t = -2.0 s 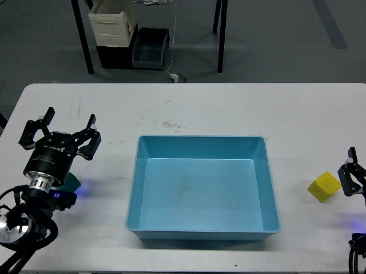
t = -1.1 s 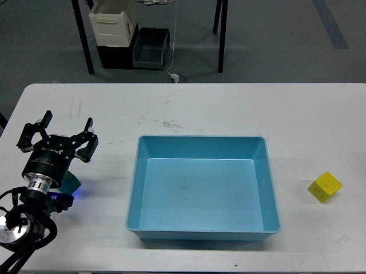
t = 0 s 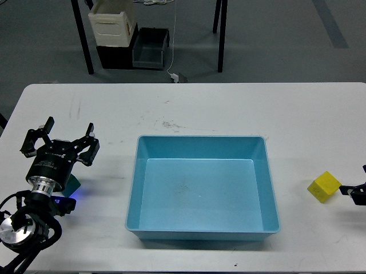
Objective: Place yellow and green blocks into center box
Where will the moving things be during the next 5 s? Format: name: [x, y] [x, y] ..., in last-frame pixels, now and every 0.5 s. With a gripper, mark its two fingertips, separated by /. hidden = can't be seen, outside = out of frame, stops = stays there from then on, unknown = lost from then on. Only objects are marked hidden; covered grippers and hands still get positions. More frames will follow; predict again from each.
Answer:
yellow block: [325, 187] [325, 187] [325, 187] [324, 182] [322, 147] [290, 88] [234, 149] [208, 192] stops
left gripper: [51, 118]/[91, 124] [52, 120]/[92, 125] [52, 121]/[92, 126] [52, 122]/[92, 127] [53, 121]/[92, 126] [50, 120]/[90, 124] [41, 115]/[81, 118] [20, 106]/[62, 106] [0, 89]/[34, 88] [14, 58]/[30, 47] [38, 61]/[39, 45]
right gripper: [341, 189]/[364, 168] [329, 191]/[351, 170] [318, 193]/[338, 173] [316, 188]/[333, 172] [313, 154]/[332, 138] [280, 98]/[300, 76] [228, 160]/[241, 137] [204, 201]/[212, 177] [193, 168]/[205, 137] [152, 67]/[173, 51] [203, 2]/[215, 19]

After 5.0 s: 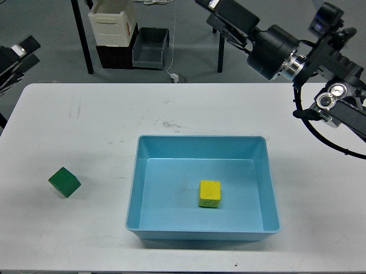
green block: [65, 182] [65, 182] [65, 182] [65, 182] [66, 180] [70, 179] [71, 181] [72, 182] [66, 151] [139, 130] [178, 157]
left gripper: [36, 58]/[37, 42] [76, 111]/[97, 127] [80, 143]/[97, 169] [52, 159]/[69, 185] [49, 163]/[67, 187] [55, 163]/[72, 185] [63, 166]/[77, 186] [70, 169]/[81, 186] [61, 139]/[75, 154] [134, 115]/[149, 134] [180, 143]/[187, 164]
right gripper: [198, 0]/[209, 19] [314, 39]/[345, 6] [364, 80]/[365, 68] outside outside outside outside outside outside outside outside

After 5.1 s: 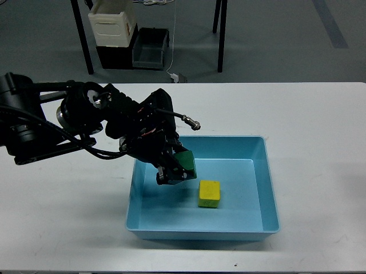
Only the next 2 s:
green block: [184, 166] [186, 178] [186, 186] [186, 191] [186, 191]
left gripper: [186, 152]/[192, 174] [195, 142]/[201, 158] [203, 121]/[211, 127] [173, 61]/[176, 86] [51, 53]/[95, 72]
right gripper: outside outside outside [337, 64]/[365, 53] [333, 101]/[365, 97]

